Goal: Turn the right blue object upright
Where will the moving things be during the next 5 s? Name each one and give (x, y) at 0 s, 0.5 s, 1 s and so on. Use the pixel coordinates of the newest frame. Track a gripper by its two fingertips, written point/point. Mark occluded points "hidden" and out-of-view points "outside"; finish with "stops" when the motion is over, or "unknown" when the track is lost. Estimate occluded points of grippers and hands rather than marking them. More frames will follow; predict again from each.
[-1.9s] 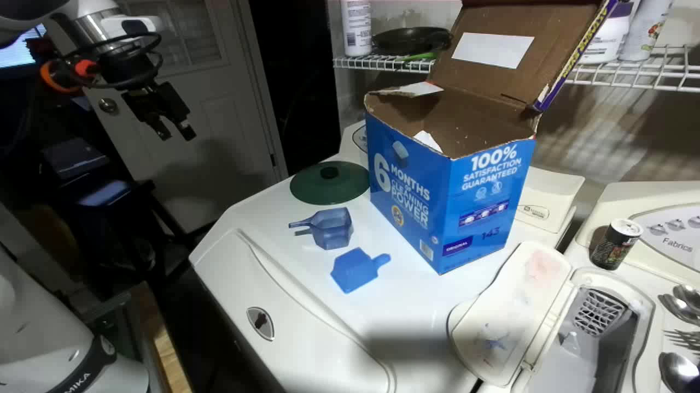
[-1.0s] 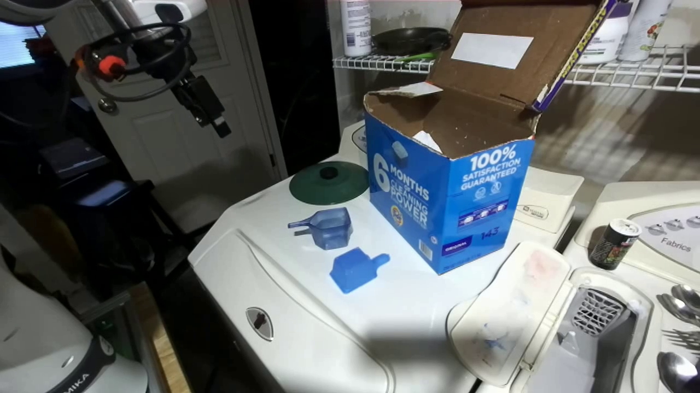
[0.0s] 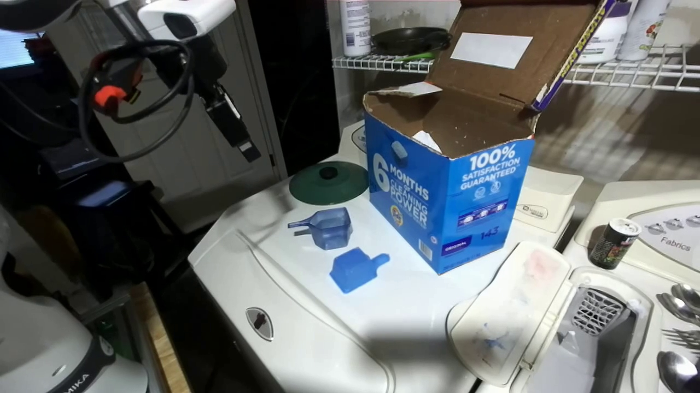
gripper: (256, 157)/(245, 133) (285, 187)/(278, 151) (323, 212)/(312, 175) (361, 232)/(338, 201) (397, 244)/(365, 217) (396, 255)/(368, 227) (386, 265)/(362, 235) (380, 272)/(362, 249) (378, 267)/(372, 259) stops

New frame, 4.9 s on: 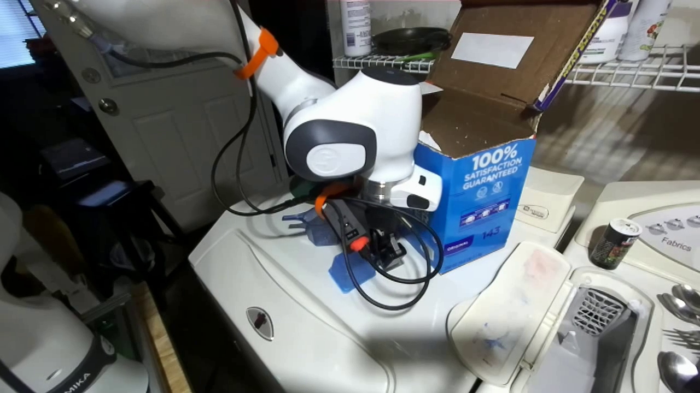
light blue plastic scoop: (357, 270) (353, 261) (349, 252) (349, 236) (349, 223) (348, 215) (352, 233) (354, 249) stops
gripper: (379, 265)/(375, 260) (378, 257)/(374, 253) (373, 248)/(369, 245) (373, 229)/(369, 225) (371, 215)/(367, 211) (371, 208)/(368, 203) (370, 210)/(367, 203) (376, 219)/(364, 194) (374, 231)/(358, 197) (371, 247)/(353, 217) (360, 254)/(342, 227)

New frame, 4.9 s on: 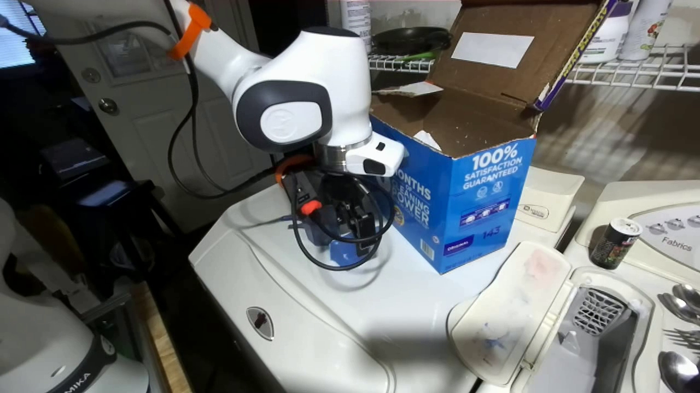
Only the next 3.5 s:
gripper: (362, 253)/(344, 225) (356, 256)/(343, 238) (353, 256)/(344, 244) (353, 248)/(352, 247) (354, 250)/(352, 247) (358, 249)/(346, 232) (350, 216)/(329, 195) (337, 180)/(319, 160)

